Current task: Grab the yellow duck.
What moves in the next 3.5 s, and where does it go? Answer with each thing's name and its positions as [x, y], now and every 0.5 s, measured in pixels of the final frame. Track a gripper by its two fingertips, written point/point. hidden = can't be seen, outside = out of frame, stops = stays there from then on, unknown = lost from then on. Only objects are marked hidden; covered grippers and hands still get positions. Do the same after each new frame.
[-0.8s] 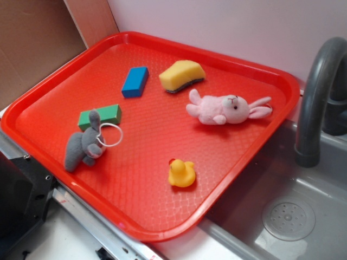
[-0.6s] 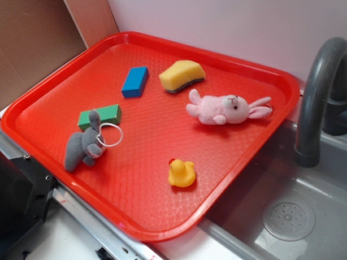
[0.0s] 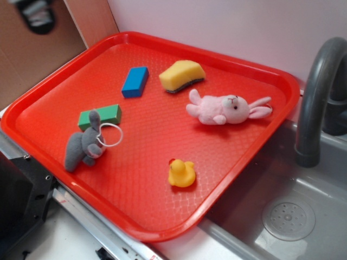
yellow rubber duck: [182, 174] [182, 174] [182, 174] [182, 174] [183, 173] [182, 156] [147, 97] [87, 19]
robot's right gripper: [59, 10]/[70, 37] [166, 58]/[151, 99] [198, 118]/[165, 155] [199, 151]/[166, 187] [205, 167]/[173, 203] [208, 174]/[183, 201] [160, 104]/[151, 128] [86, 28]/[94, 46]

